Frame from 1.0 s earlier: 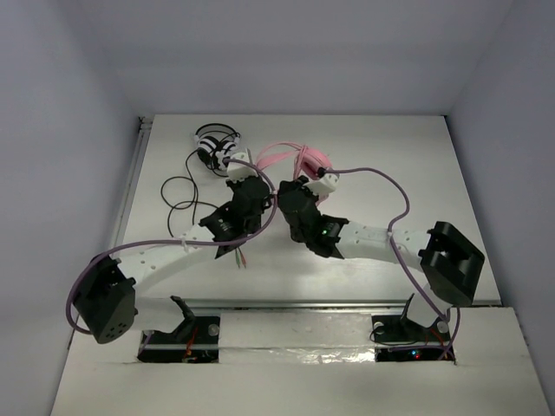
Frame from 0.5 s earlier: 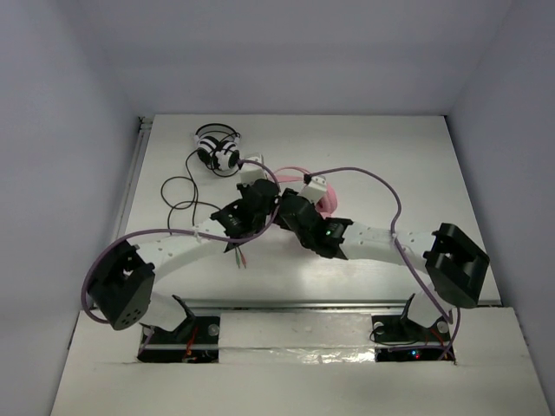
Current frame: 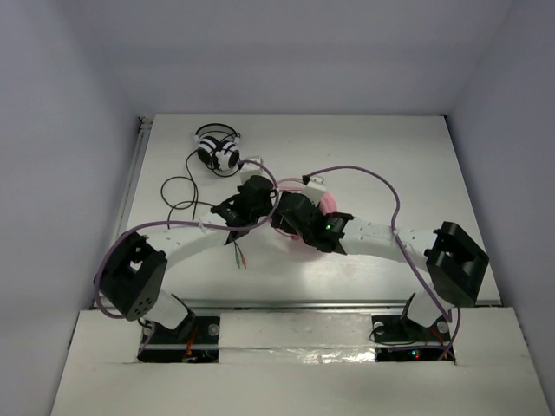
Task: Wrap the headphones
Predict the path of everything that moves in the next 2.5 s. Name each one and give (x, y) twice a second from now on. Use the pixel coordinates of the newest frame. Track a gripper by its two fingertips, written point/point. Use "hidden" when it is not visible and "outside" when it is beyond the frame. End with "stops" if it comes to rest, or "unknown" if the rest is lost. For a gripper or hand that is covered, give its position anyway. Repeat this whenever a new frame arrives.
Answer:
pink headphones: (306, 208) (305, 199) (317, 191) stops
robot's left gripper: (266, 199)/(268, 198) (269, 193)/(270, 193) (283, 190)/(285, 190) (280, 194)/(290, 190) (256, 177)/(278, 168) (225, 172)/(252, 167)
robot's right gripper: (271, 218)/(287, 221) (263, 222)/(279, 224) (325, 207)/(325, 207) (343, 203)/(362, 206) (396, 192)/(417, 204) (400, 196)/(423, 207)

